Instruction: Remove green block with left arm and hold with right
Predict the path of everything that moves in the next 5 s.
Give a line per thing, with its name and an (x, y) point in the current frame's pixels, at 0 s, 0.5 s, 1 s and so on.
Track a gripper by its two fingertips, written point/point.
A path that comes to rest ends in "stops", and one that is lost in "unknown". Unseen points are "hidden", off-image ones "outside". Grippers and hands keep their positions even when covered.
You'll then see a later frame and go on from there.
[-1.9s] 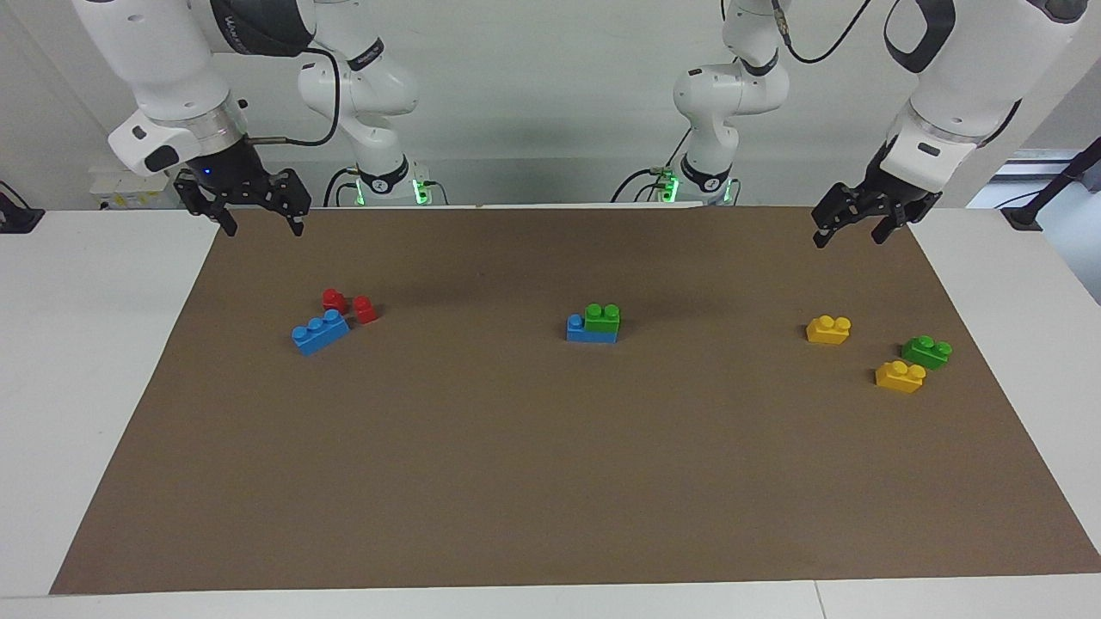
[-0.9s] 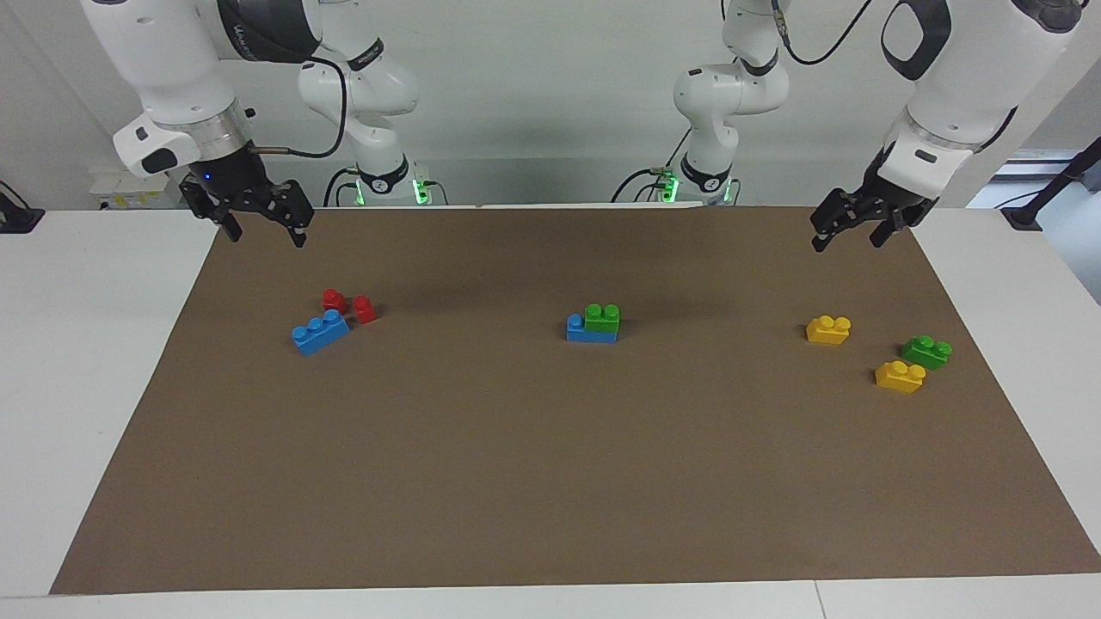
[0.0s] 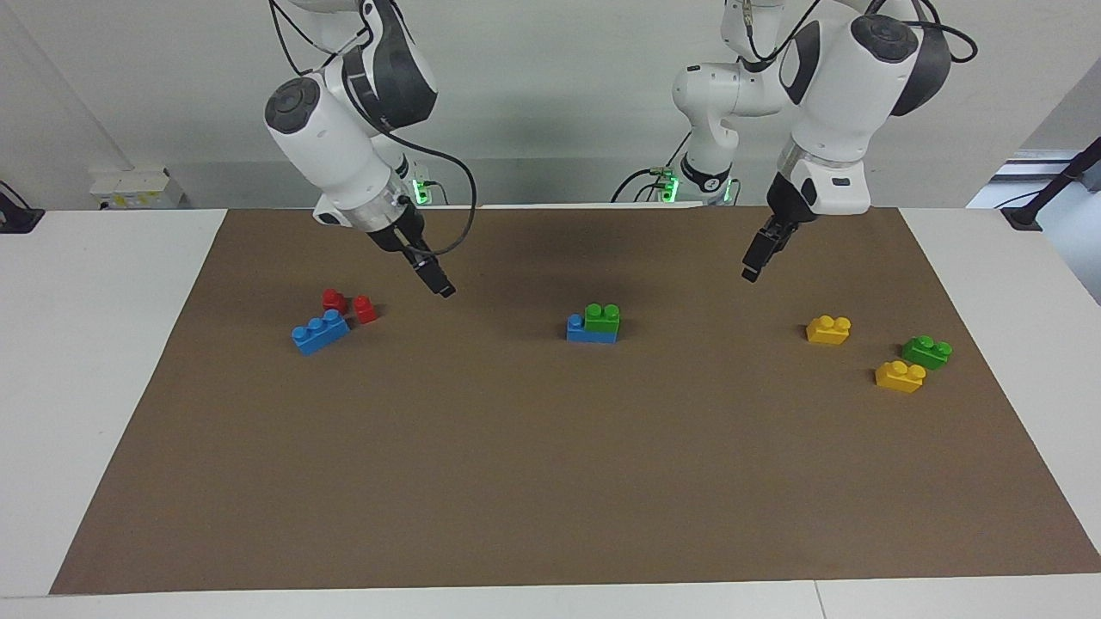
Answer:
robot's left gripper: (752, 278)/(777, 249) (694, 287)/(698, 250) (655, 304)/(649, 265) (642, 322)/(631, 283) (635, 327)/(623, 289) (629, 327)/(617, 290) (623, 329)/(609, 292) (616, 333)/(604, 297) (613, 336)/(602, 300) (609, 330)/(605, 313) (612, 326)/(608, 313)
robot's right gripper: (429, 260)/(449, 292) (502, 277)/(513, 311) (536, 288)/(539, 322) (556, 299)/(558, 333) (573, 307)/(574, 340) (580, 314)/(581, 347) (580, 322)/(581, 346) (581, 330)/(581, 342) stops

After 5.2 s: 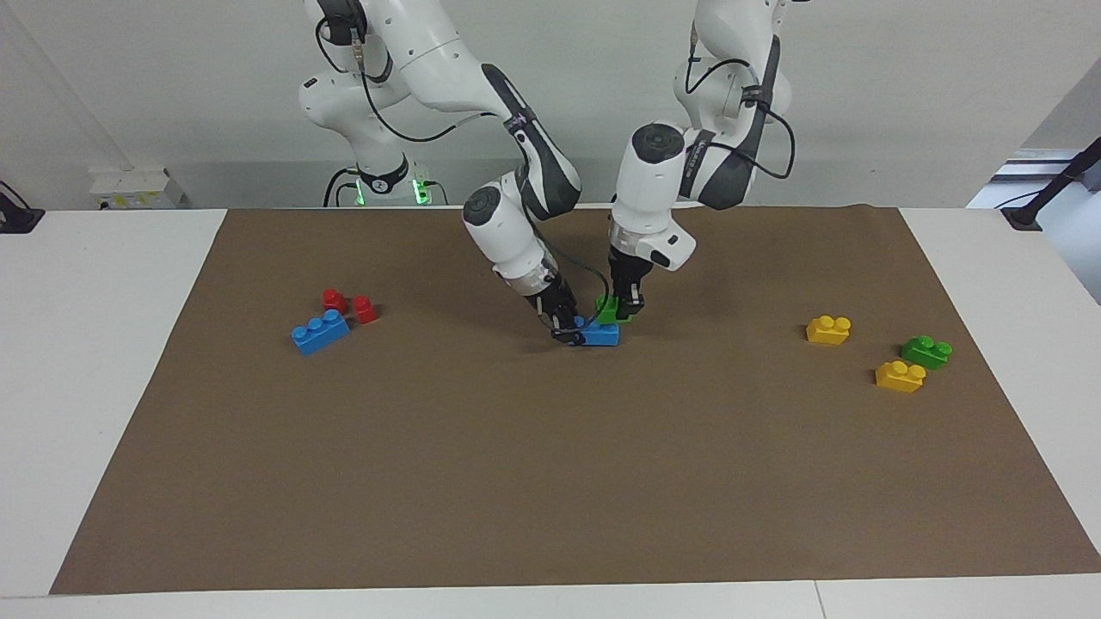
green block: (611, 309) (683, 283) (765, 277) (806, 303) (828, 346) (829, 386) (825, 401) stops
long blue block: (594, 332) (567, 341) (440, 354) (370, 360) (360, 360) stops
robot's left gripper: (622, 319)/(618, 306) (695, 294)/(690, 280) (785, 287)/(783, 273) (820, 313)/(820, 299) (841, 357)/(839, 343) (843, 400)/(840, 386) (839, 412)/(836, 398) (840, 419)/(835, 394) (845, 424)/(838, 384) (852, 416)/(850, 376) (851, 371)/(872, 337)
robot's right gripper: (582, 330)/(582, 343) (555, 341)/(556, 354) (402, 359)/(404, 373) (354, 364)/(356, 378) (349, 362)/(350, 376) (349, 364)/(350, 378) (348, 358)/(350, 382) (335, 345)/(341, 382) (313, 292)/(341, 320) (267, 243)/(319, 254) (248, 238)/(307, 242)

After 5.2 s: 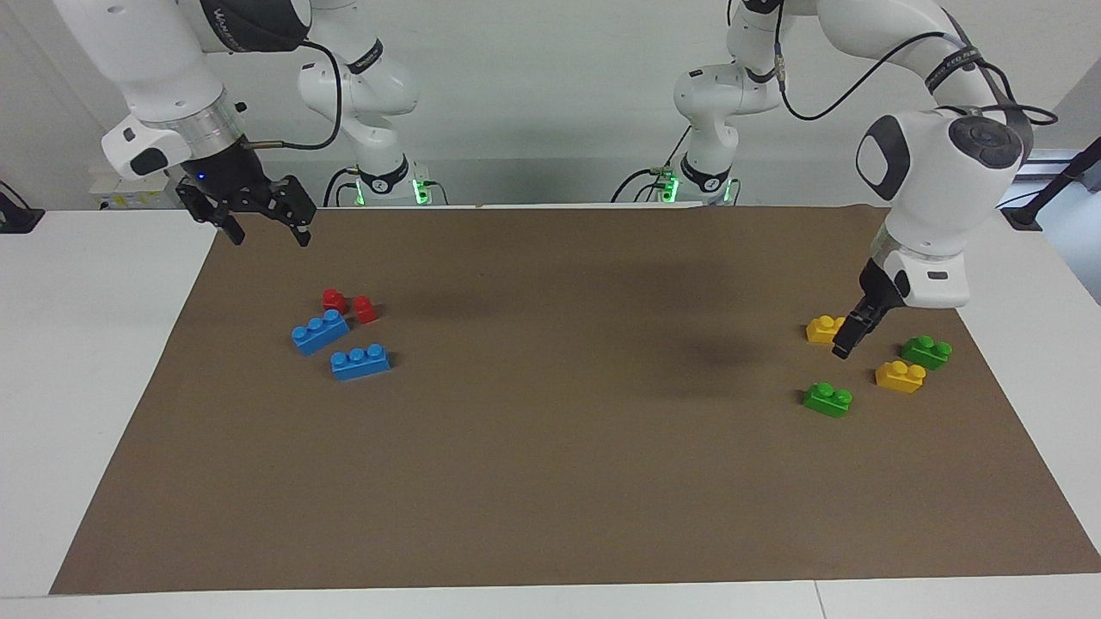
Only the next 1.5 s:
robot's left gripper: (844, 354)/(872, 322) (837, 262)/(889, 248) (823, 225)/(879, 218) (817, 218)/(872, 212)

